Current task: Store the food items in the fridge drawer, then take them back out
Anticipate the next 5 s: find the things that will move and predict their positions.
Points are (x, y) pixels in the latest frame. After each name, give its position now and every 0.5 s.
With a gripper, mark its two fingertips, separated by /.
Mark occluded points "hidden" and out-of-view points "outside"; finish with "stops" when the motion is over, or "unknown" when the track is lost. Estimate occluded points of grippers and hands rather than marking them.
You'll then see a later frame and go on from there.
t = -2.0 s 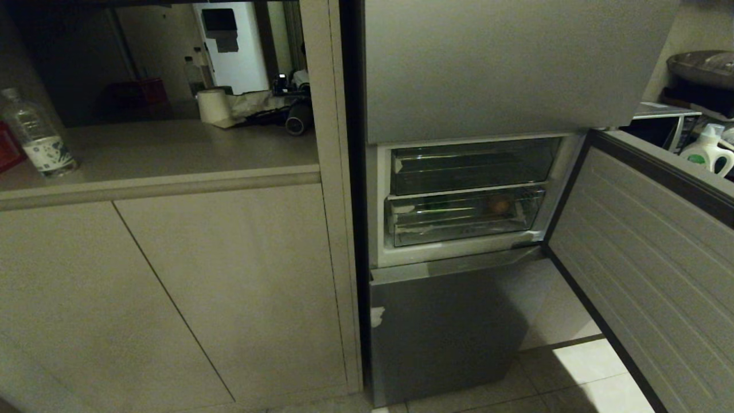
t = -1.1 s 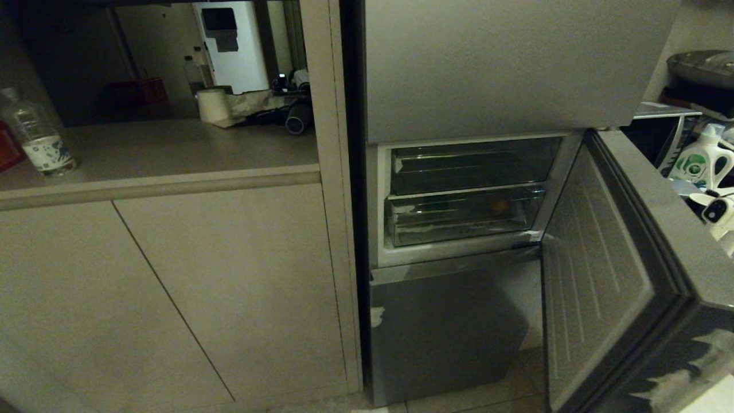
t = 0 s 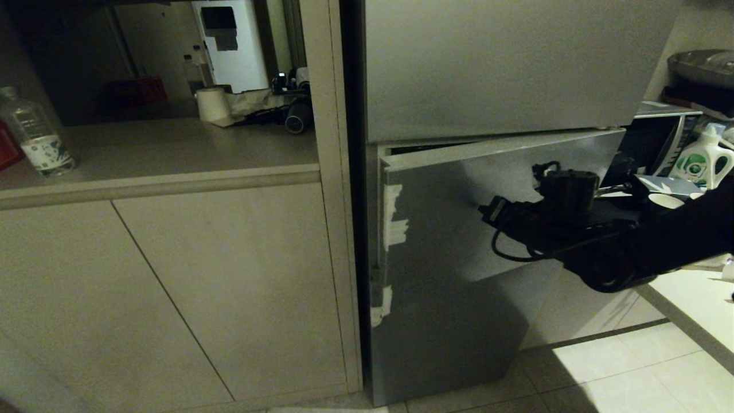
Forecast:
silver middle fridge door: (492, 216) (486, 206) (486, 206) (486, 206) (472, 206) (436, 205) (401, 205) (339, 209) (282, 216) stops
robot's right gripper: (481, 204)/(482, 204) (481, 207)/(481, 208) (604, 200)/(605, 201) outside outside stops

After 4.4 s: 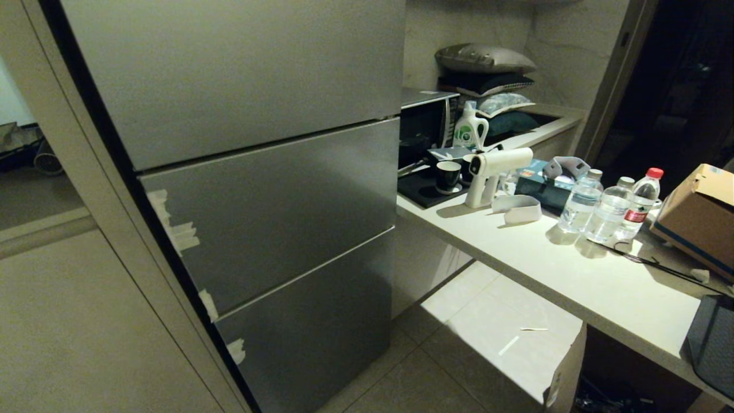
robot's left gripper: outside outside (75, 256)/(78, 255) (133, 231)/(135, 230) (136, 227)/(136, 226) (145, 217)/(145, 216) (152, 210)/(152, 209) (160, 209)/(160, 208) (173, 222)/(173, 220) (166, 228)/(166, 227) (137, 218)/(137, 217)

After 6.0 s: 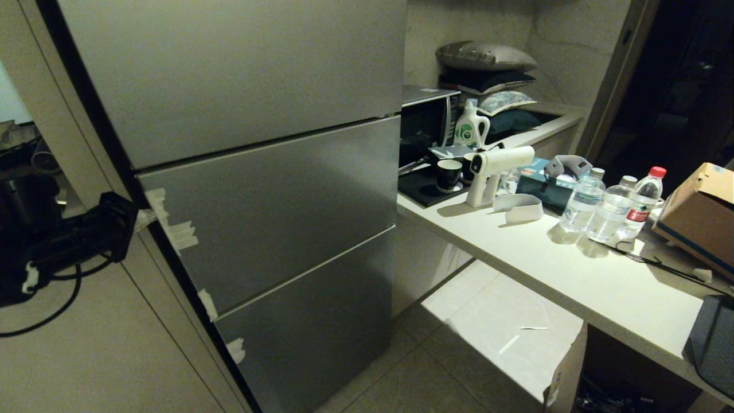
silver middle fridge door: (283, 217) (286, 217) (288, 224) (294, 233) (352, 244) (413, 254) (486, 235) (503, 221) (502, 220) (519, 226) (609, 246)
clear plastic fridge drawer: hidden hidden hidden hidden hidden (289, 220) (289, 220) (289, 220) (288, 220) (304, 219) (390, 213)
green bell pepper: hidden hidden hidden hidden hidden (272, 212) (272, 212) (272, 212) (271, 212) (286, 211) (367, 204)
round orange food item: hidden hidden hidden hidden hidden (333, 198) (333, 198) (333, 198) (332, 198) (347, 198) (427, 200)
robot's left gripper: (164, 207)/(164, 206) (184, 219)/(185, 218) (186, 225)/(186, 224) (187, 243)/(188, 242) (207, 256)/(207, 255) (169, 295)/(170, 294) (91, 406)/(94, 406) outside outside stops

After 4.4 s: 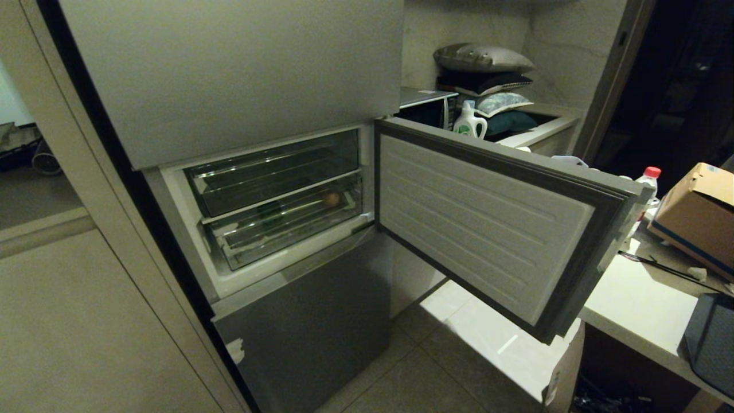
silver middle fridge door: (500, 223) (593, 242) (672, 261) (698, 277) (717, 293) stops
clear plastic fridge drawer: (288, 220) (371, 213) (472, 216) (529, 224) (579, 233) stops
green bell pepper: (271, 212) (349, 204) (443, 208) (494, 214) (538, 219) stops
round orange food item: (331, 198) (409, 198) (506, 210) (565, 221) (617, 232) stops
robot's right gripper: outside outside outside outside outside outside (600, 275)/(639, 278) (532, 245)/(572, 249) (507, 231)/(546, 234) (495, 228)/(535, 230) (488, 227)/(527, 230)

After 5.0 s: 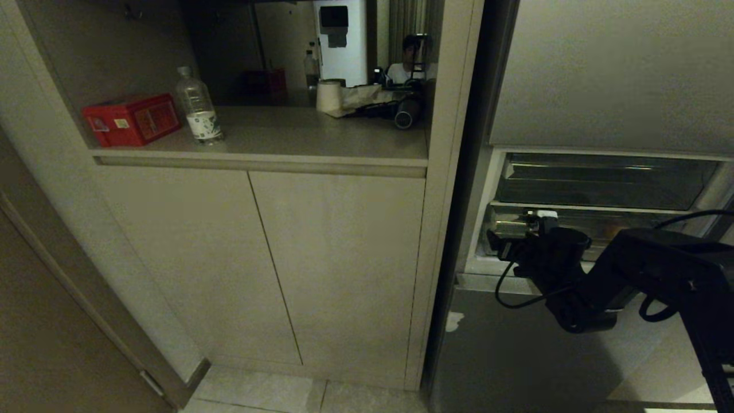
green bell pepper: (538, 219) (538, 219) (538, 219) (538, 219) (538, 219) (539, 220) (542, 223) (549, 232) stops
round orange food item: (617, 232) (617, 232) (617, 232) (617, 232) (618, 232) (625, 235) (627, 237) hidden (641, 249) hidden hidden
robot's right gripper: (488, 227)/(527, 230) (483, 224)/(521, 227) (480, 221)/(518, 224) (481, 221)/(519, 225) (488, 222)/(507, 223) (486, 222)/(487, 222) (492, 229)/(493, 229) (497, 249)/(515, 250) (517, 258)/(555, 263) (546, 213)/(590, 221) (540, 203)/(585, 207)

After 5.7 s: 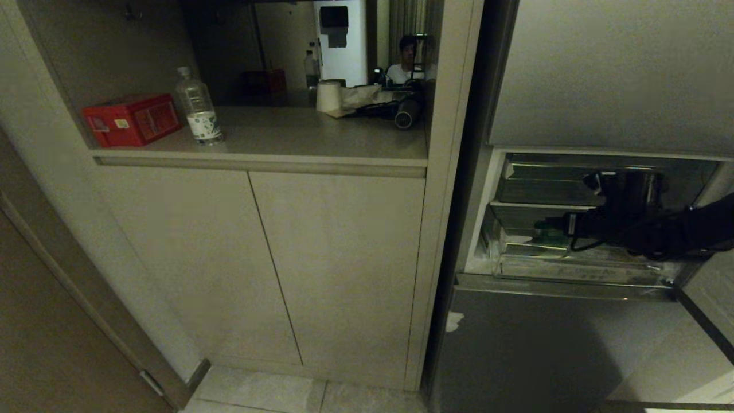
clear plastic fridge drawer: (586, 245) (586, 245) (586, 245) (589, 251) (593, 257) (595, 261) (598, 265) (600, 269) stops
green bell pepper: (550, 234) (550, 234) (550, 234) (555, 240) (562, 249) (566, 254) (569, 259) (572, 263) (575, 267) stops
round orange food item: (641, 249) (641, 249) (641, 249) (648, 258) (658, 270) (664, 275) (669, 280) (674, 285) stops
robot's right gripper: (546, 216)/(593, 217) (554, 211)/(603, 212) (546, 216)/(592, 217) (544, 233)/(590, 234) (560, 233)/(610, 235) (567, 242)/(618, 244) (585, 256)/(640, 259) (589, 263)/(645, 267) (588, 267)/(644, 271) (577, 256)/(628, 260) (570, 261)/(619, 265)

